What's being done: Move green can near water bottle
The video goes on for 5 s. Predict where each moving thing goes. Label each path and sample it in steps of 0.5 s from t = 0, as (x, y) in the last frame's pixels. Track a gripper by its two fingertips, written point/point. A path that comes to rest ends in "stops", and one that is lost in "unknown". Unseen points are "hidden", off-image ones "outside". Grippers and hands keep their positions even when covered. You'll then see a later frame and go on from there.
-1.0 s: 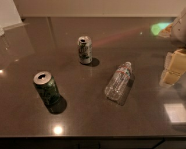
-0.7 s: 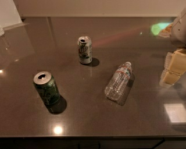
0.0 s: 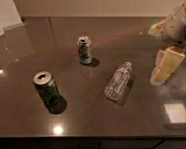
robot gripper: (154, 84)/(149, 32) (132, 83)/(128, 32) (111, 86)/(107, 34) (93, 90)/(90, 39) (79, 94)/(77, 43) (71, 98)/(71, 47) (64, 102)/(63, 52) (58, 107)/(55, 58) (52, 110)/(49, 62) (47, 102)/(46, 68) (42, 93)/(42, 74)

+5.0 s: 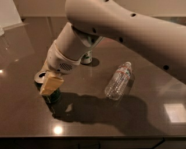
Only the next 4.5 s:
green soda can: (48, 87) (57, 77) (67, 68) (77, 61) (88, 61) (93, 63) (97, 65) (99, 67) (101, 68) (101, 68)
robot gripper: (42, 93)/(42, 74) (52, 83)/(52, 65) (61, 73)/(62, 55) (71, 66)/(73, 48) (82, 66)/(85, 47) (88, 67)/(90, 49) (92, 68)/(94, 51) (94, 70)/(97, 53) (96, 71)/(99, 54) (95, 71)/(99, 54)

